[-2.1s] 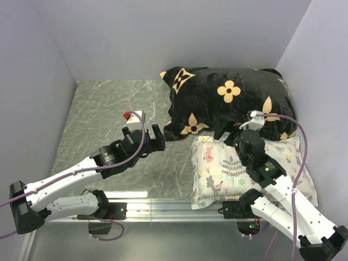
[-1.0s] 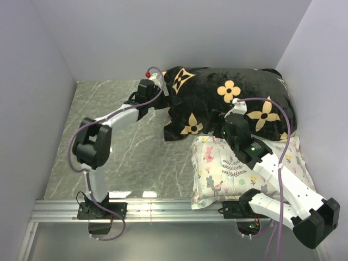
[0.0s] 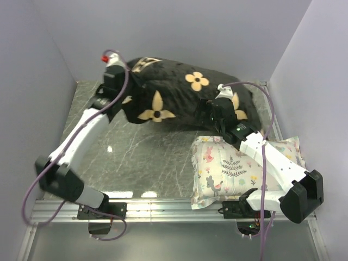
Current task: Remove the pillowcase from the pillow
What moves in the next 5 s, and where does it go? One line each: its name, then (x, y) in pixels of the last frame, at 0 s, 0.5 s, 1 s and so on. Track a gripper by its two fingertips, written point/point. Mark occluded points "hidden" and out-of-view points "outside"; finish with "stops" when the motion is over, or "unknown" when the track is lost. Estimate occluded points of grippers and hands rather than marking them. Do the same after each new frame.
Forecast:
black pillowcase with tan flowers: (190, 97) (151, 89) (152, 90) (152, 92) (153, 93) (157, 99) (171, 109) (170, 110) (160, 106) (155, 107) (151, 108)
left gripper: (141, 84)/(144, 88) (118, 76)/(121, 78) (116, 77)/(119, 79) (114, 78)/(117, 80) (109, 81)/(112, 83) (102, 84)/(106, 89) (105, 82)/(115, 99) (120, 85)/(131, 108) (148, 95)/(152, 115) (129, 100)/(132, 111) (113, 103)/(114, 107)
right gripper: (196, 117)/(207, 123) (190, 109)/(198, 125) (176, 126)/(185, 139) (168, 132)/(177, 141) (174, 115)/(178, 117) (183, 86)/(186, 88) (181, 82)/(185, 84) (179, 80)/(182, 82) (176, 79)/(180, 82) (192, 78)/(199, 82) (204, 80)/(215, 86)

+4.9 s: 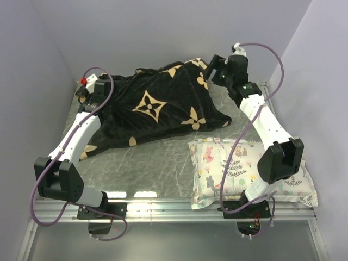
black pillowcase with tan flowers: (151, 108) (147, 107) (139, 106) (138, 107) stops
left gripper: (113, 104)/(114, 108) (113, 98)/(115, 102) (145, 94)/(145, 112) (182, 118)/(180, 121) (169, 117)/(167, 120) (145, 125)/(143, 127) (145, 126)/(143, 128) (145, 126)/(143, 128) (142, 122)/(141, 125) (141, 119)/(140, 123) (148, 109)/(147, 120)
right gripper: (205, 77)/(216, 82) (201, 103)/(207, 106) (196, 120)/(199, 122) (197, 121)/(201, 123) (201, 121)/(204, 123) (201, 122)/(204, 124) (175, 109)/(182, 121) (159, 117)/(164, 122) (177, 115)/(181, 119) (190, 120)/(193, 123) (196, 122)/(199, 125)

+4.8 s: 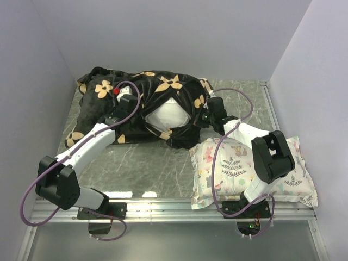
black pillowcase with tan flowers: (136, 108) (137, 108) (137, 108) (137, 108) (137, 108) (137, 108) (137, 108) (136, 106) (133, 105) (127, 108) (123, 110)
white pillow: (144, 109) (144, 109) (144, 109) (144, 109) (144, 109) (144, 109) (144, 109) (144, 108) (141, 105) (136, 106) (131, 109)
left gripper: (142, 114)/(141, 122) (156, 102)/(156, 117) (174, 99)/(173, 116) (186, 109)/(182, 121) (182, 112)/(179, 119) (179, 113)/(177, 116) (177, 111)/(175, 115) (169, 104)/(167, 107) (158, 96)/(157, 99) (153, 95)/(151, 97) (148, 95)/(146, 98)
right gripper: (196, 122)/(199, 125) (195, 123)/(199, 125) (195, 123)/(198, 125) (195, 123)/(198, 125) (195, 123)/(198, 125) (187, 119)/(194, 122) (186, 118)/(193, 121) (194, 118)/(197, 120) (190, 114)/(193, 117) (182, 122)/(185, 126) (170, 136)/(173, 140)

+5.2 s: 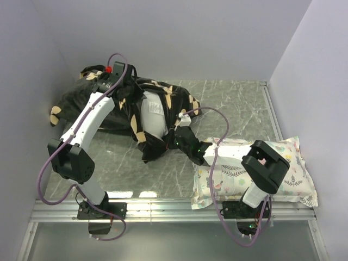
black pillowcase with tan flowers: (122, 110) (121, 120) (120, 117) (120, 117) (120, 117) (119, 117) (119, 116) (118, 114) (117, 114) (117, 115) (120, 119)
white pillow: (129, 109) (126, 122) (126, 122) (126, 122) (126, 122) (126, 120) (127, 119) (125, 118) (125, 120) (125, 121) (127, 123)
left gripper: (146, 96)/(144, 98) (133, 50)/(131, 55) (160, 94)/(165, 116) (163, 130)/(162, 147) (172, 135)/(166, 151) (167, 132)/(164, 136) (162, 122)/(159, 125) (156, 122)/(153, 125) (156, 132)/(154, 135) (158, 135)/(156, 138) (161, 138)/(159, 141)
right gripper: (166, 141)/(169, 145) (167, 157)/(170, 160) (167, 156)/(170, 159) (171, 153)/(173, 157) (173, 154)/(176, 157) (173, 151)/(176, 154) (172, 149)/(174, 152) (171, 141)/(174, 144) (178, 132)/(181, 134) (181, 124)/(188, 130) (182, 118)/(191, 126)

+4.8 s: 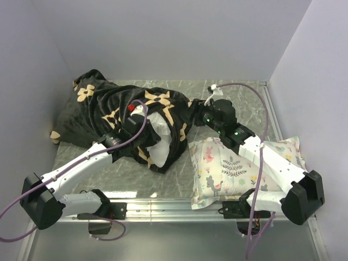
black pillowcase with tan flowers: (120, 119) (120, 119) (116, 119) (111, 119) (115, 119) (126, 118) (132, 116) stops
white pillow: (127, 123) (127, 123) (128, 122) (128, 121) (134, 117) (146, 113) (152, 112) stops
left gripper: (161, 138)/(159, 141) (161, 138)/(159, 141) (152, 139)/(150, 143) (146, 140)/(144, 143) (155, 125)/(153, 129) (178, 108)/(176, 111) (177, 83)/(187, 99) (150, 114)/(149, 131) (145, 117)/(144, 131) (141, 122)/(140, 130) (131, 121)/(129, 125)
right gripper: (188, 115)/(197, 125) (171, 123)/(178, 129) (183, 111)/(187, 115) (186, 102)/(189, 105) (194, 90)/(202, 96) (201, 90)/(215, 99) (193, 111)/(209, 117) (188, 117)/(200, 120) (193, 114)/(196, 117) (193, 114)/(196, 116) (194, 110)/(197, 112)

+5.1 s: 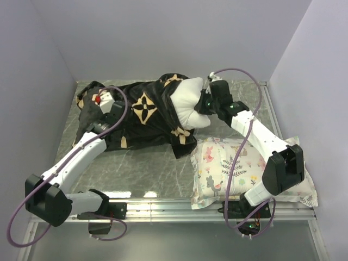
black pillowcase with tan flowers: (132, 116) (135, 115) (134, 121) (132, 121) (135, 121) (134, 121) (121, 125) (117, 126) (118, 125) (130, 124) (134, 125)
white pillow: (152, 111) (167, 109) (162, 116) (161, 117) (162, 121) (161, 121) (153, 120) (150, 120) (152, 118) (170, 111) (174, 115)
left gripper: (127, 120)/(126, 123) (97, 121)/(96, 125) (94, 128)/(93, 132) (86, 95)/(104, 113) (141, 69)/(151, 91) (163, 79)/(162, 98) (142, 92)/(140, 99) (137, 97)/(135, 100) (135, 97)/(133, 100) (111, 95)/(109, 99) (114, 71)/(124, 91)
right gripper: (195, 108)/(198, 111) (212, 95)/(215, 97) (200, 117)/(208, 120) (200, 105)/(214, 112) (191, 109)/(202, 114) (189, 108)/(201, 113) (186, 109)/(199, 113) (182, 110)/(195, 113) (182, 104)/(186, 106) (202, 97)/(205, 99) (207, 103)/(219, 108)

